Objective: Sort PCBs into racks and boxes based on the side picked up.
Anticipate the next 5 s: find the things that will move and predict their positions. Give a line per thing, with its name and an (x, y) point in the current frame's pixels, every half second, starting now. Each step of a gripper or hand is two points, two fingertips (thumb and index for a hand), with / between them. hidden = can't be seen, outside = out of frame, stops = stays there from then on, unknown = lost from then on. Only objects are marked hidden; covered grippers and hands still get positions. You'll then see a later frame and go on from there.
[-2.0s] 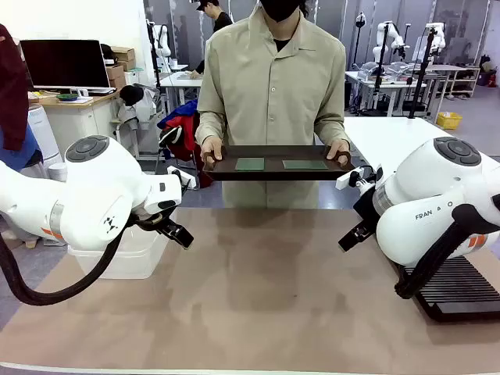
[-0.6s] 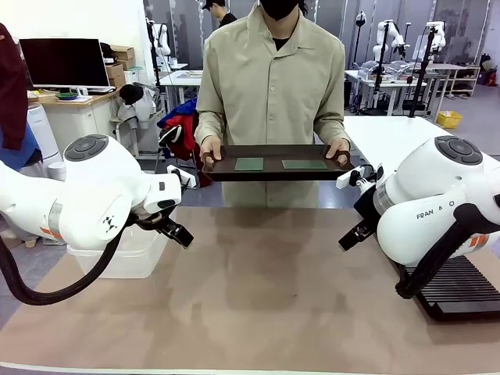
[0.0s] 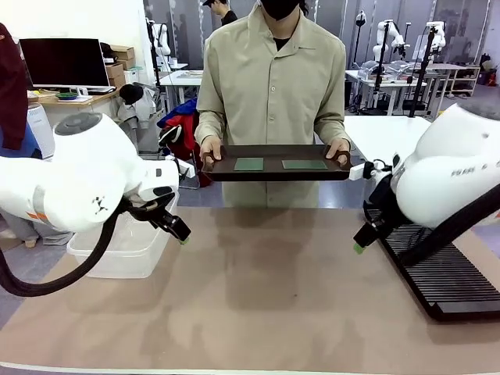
robot's left gripper: (185, 242)/(161, 226) (171, 249)/(155, 228) (166, 247)/(154, 225) (169, 230)/(158, 210) (171, 201)/(166, 180) (169, 178)/(162, 155) (169, 178)/(162, 155) (171, 166)/(162, 145) (174, 144)/(162, 127) (178, 130)/(165, 113) (181, 126)/(168, 110)
robot's right gripper: (382, 237)/(357, 251) (393, 223)/(372, 236) (398, 213)/(378, 225) (398, 196)/(380, 208) (393, 150)/(378, 159) (394, 124)/(377, 130) (393, 124)/(376, 130) (397, 113)/(379, 117) (400, 101)/(382, 105) (411, 104)/(392, 108) (415, 109)/(397, 114)

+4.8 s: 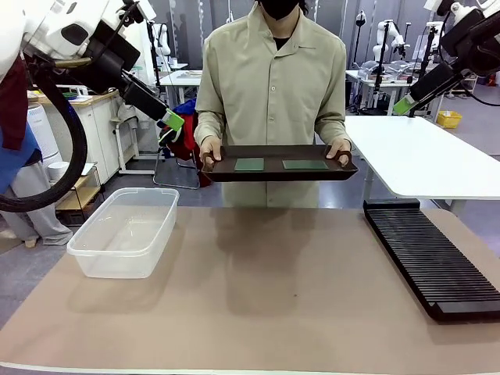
dark brown tray: (278, 162) (276, 163) (274, 163) (272, 164) (270, 163) (266, 165) (261, 166) (258, 166) (264, 168) (271, 171) (276, 172)
green circuit board: (249, 164) (247, 164) (245, 165) (245, 166) (239, 162) (209, 148) (179, 134) (178, 140) (186, 141) (197, 140) (206, 139)
green circuit board: (305, 165) (303, 164) (301, 164) (298, 164) (296, 163) (291, 164) (287, 164) (284, 165) (290, 168) (298, 171) (304, 174)
hand on the left: (218, 159)/(209, 162) (215, 160)/(205, 163) (212, 160)/(202, 165) (231, 158)/(207, 164) (247, 155)/(219, 163) (215, 132)/(193, 146) (182, 109)/(167, 129) (181, 129)/(163, 135) (189, 132)/(171, 136) (200, 131)/(181, 136) (208, 130)/(190, 135)
hand on the right: (329, 157)/(343, 161) (325, 157)/(340, 161) (321, 156)/(337, 162) (318, 156)/(335, 161) (316, 155)/(333, 159) (311, 154)/(327, 159) (306, 154)/(322, 158) (303, 155)/(319, 160) (309, 157)/(326, 164) (317, 161)/(334, 168) (324, 163)/(341, 172)

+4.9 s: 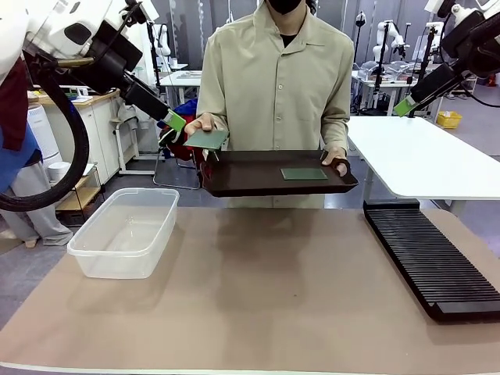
hand on the left: (208, 130)/(190, 135) (208, 130)/(190, 135) (209, 130)/(191, 135) (209, 129)/(191, 134) (209, 128)/(191, 134) (208, 127)/(190, 132) (207, 126)/(190, 131) (206, 125)/(188, 130) (205, 123)/(187, 126) (205, 121)/(186, 123) (203, 120)/(185, 121)
robot's left gripper: (182, 127)/(169, 112) (175, 117)/(163, 128) (170, 115)/(158, 137) (172, 114)/(159, 136) (182, 109)/(169, 140) (192, 116)/(180, 146) (198, 111)/(189, 142) (202, 128)/(201, 132) (201, 129)/(200, 134) (199, 131)/(199, 131) (197, 129)/(197, 130)

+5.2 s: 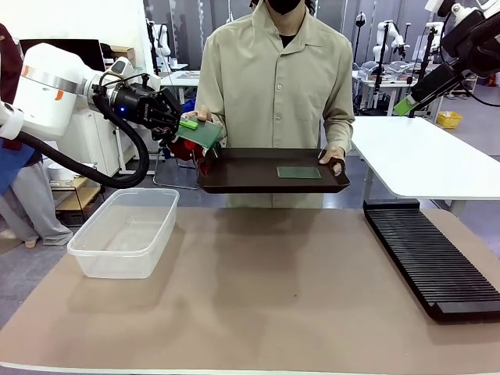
dark brown tray: (272, 170) (273, 170) (265, 166) (266, 166) (276, 166) (280, 167) stops
green circuit board: (199, 132) (199, 131) (199, 131) (199, 131) (195, 134) (182, 144) (165, 161) (155, 176) (153, 195) (148, 209) (148, 209)
green circuit board: (298, 173) (300, 172) (291, 168) (292, 168) (304, 169) (308, 170) stops
hand on the left: (203, 120)/(184, 120) (206, 119)/(185, 119) (200, 157)/(189, 160) (202, 165)/(194, 169) (214, 164)/(206, 167) (218, 163)/(211, 166) stops
hand on the right: (321, 162)/(337, 172) (322, 162)/(338, 171) (313, 158)/(329, 166) (315, 158)/(330, 166) (329, 160)/(343, 168) stops
robot's left gripper: (197, 129)/(197, 130) (197, 129)/(197, 130) (197, 129)/(197, 130) (197, 129)/(197, 130) (195, 131)/(195, 132) (180, 140)/(179, 141) (163, 159)/(162, 159) (154, 172)/(153, 172) (152, 190)/(152, 190) (148, 204)/(147, 204) (148, 204)/(147, 204)

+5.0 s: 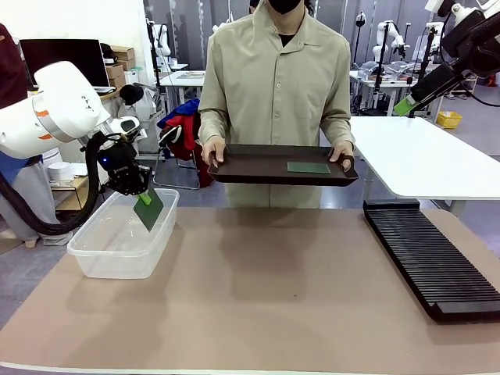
green circuit board: (148, 209) (144, 216) (145, 224) (145, 229) (143, 230) (141, 234) (140, 238) stops
robot's left gripper: (148, 204)/(147, 204) (143, 211)/(142, 211) (145, 221)/(145, 221) (144, 227)/(144, 227) (143, 228)/(140, 229) (147, 221)/(130, 225) (150, 212)/(126, 216) (151, 207)/(125, 210) (151, 208)/(125, 211) (151, 208)/(125, 211) (134, 198)/(109, 196)

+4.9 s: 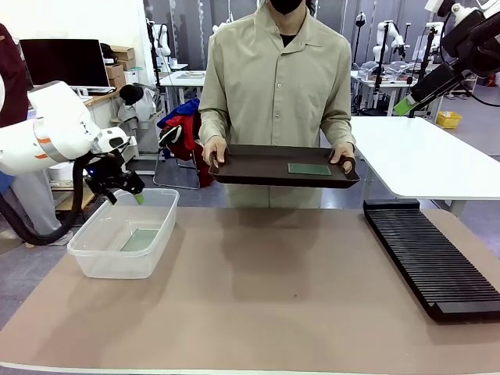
dark brown tray: (282, 166) (283, 166) (283, 166) (283, 166) (283, 166) (283, 166) (282, 166) (281, 166) (280, 164) (273, 163) (264, 164)
green circuit board: (309, 169) (310, 169) (310, 169) (310, 169) (310, 170) (310, 170) (309, 170) (309, 170) (307, 167) (301, 167) (291, 129)
hand on the left: (221, 162)/(214, 165) (221, 162)/(215, 165) (221, 162)/(215, 165) (221, 162)/(215, 165) (222, 162)/(216, 166) (221, 162)/(215, 166) (221, 162)/(214, 166) (219, 161)/(213, 165) (217, 159)/(209, 163) (211, 156)/(204, 160) (202, 160)/(195, 162)
hand on the right: (333, 162)/(347, 168) (333, 162)/(347, 168) (333, 162)/(348, 169) (333, 162)/(348, 169) (333, 162)/(348, 170) (333, 162)/(348, 170) (332, 162)/(347, 170) (332, 162)/(347, 170) (318, 160)/(327, 169) (299, 162)/(302, 169) (294, 125)/(298, 132)
robot's left gripper: (139, 201)/(113, 201) (126, 182)/(108, 177) (109, 162)/(96, 156) (116, 164)/(107, 158) (122, 141)/(127, 136) (117, 127)/(123, 118) (116, 126)/(120, 115) stops

